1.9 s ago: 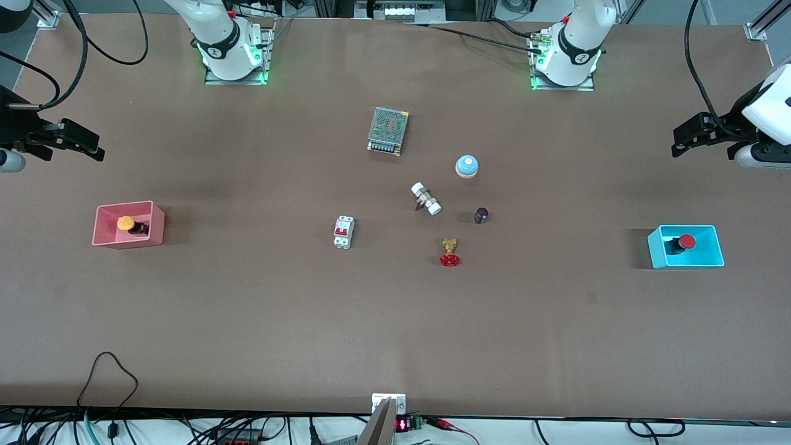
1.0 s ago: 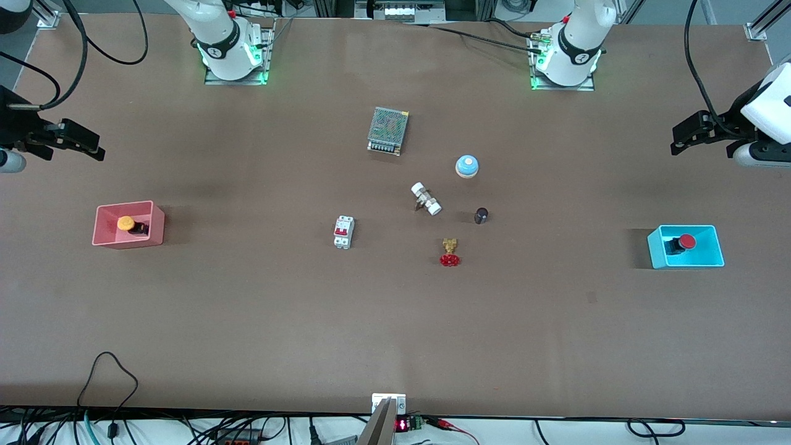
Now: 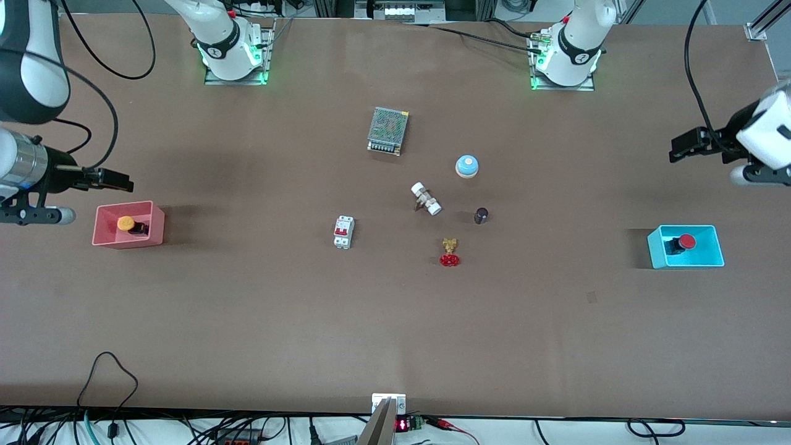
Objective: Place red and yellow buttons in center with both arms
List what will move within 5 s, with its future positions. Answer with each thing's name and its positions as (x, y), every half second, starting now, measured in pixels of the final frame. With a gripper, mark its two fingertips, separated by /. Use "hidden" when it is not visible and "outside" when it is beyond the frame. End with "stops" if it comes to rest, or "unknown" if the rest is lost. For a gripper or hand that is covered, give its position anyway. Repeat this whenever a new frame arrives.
red push button: (681, 244) (681, 244) (681, 244) (681, 244) (681, 244) (681, 244) (681, 244) (681, 244) (698, 245) (705, 239) (647, 234)
robot's left gripper: (672, 158)/(721, 159) (691, 191)/(740, 188) (699, 236)/(742, 235) (678, 243)/(716, 244) (669, 244)/(706, 245) (669, 244)/(705, 245) (669, 245)/(701, 246) (674, 249)/(692, 249) (687, 255)/(701, 256) (712, 240)/(728, 241) (640, 241)/(655, 243)
robot's right gripper: (89, 186)/(129, 187) (87, 205)/(126, 207) (97, 211)/(134, 210) (105, 220)/(140, 218) (111, 223)/(145, 220) (109, 222)/(143, 218) (109, 225)/(143, 220) (110, 227)/(143, 223) (118, 227)/(140, 224) (124, 227)/(137, 225) (113, 221)/(127, 219)

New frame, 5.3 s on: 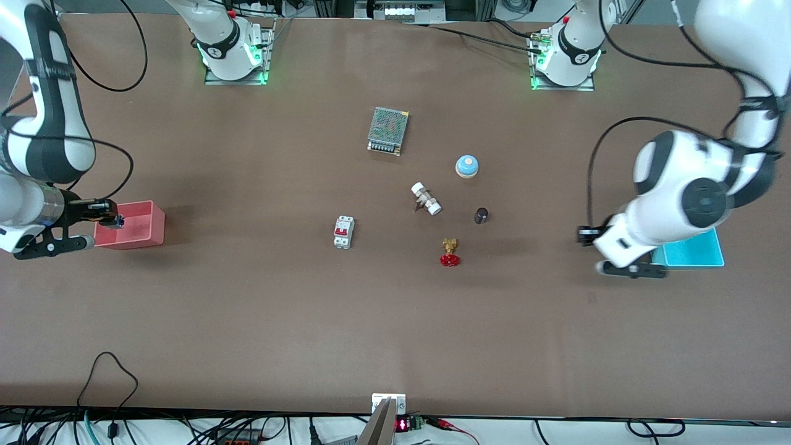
yellow push button: (107, 216) (187, 225) (246, 231) (268, 236) (284, 239) stops
red push button: (592, 236) (553, 232) (526, 228) (520, 227) stops
robot's left gripper: (584, 241)/(598, 242) (533, 236)/(546, 236) (519, 231)/(531, 230) (514, 233)/(526, 232) (505, 233)/(534, 230) (522, 234)/(557, 230) (570, 229)/(614, 226) (635, 204)/(682, 202) (659, 188)/(707, 190) (674, 176)/(726, 179) (665, 146)/(715, 150)
robot's right gripper: (97, 217)/(113, 215) (175, 227)/(190, 225) (244, 232)/(258, 232) (277, 235)/(291, 236) (272, 238)/(292, 241) (255, 252)/(290, 259) (204, 223)/(244, 229) (117, 207)/(162, 210) (43, 167)/(92, 170) (60, 145)/(107, 147) (57, 135)/(104, 137)

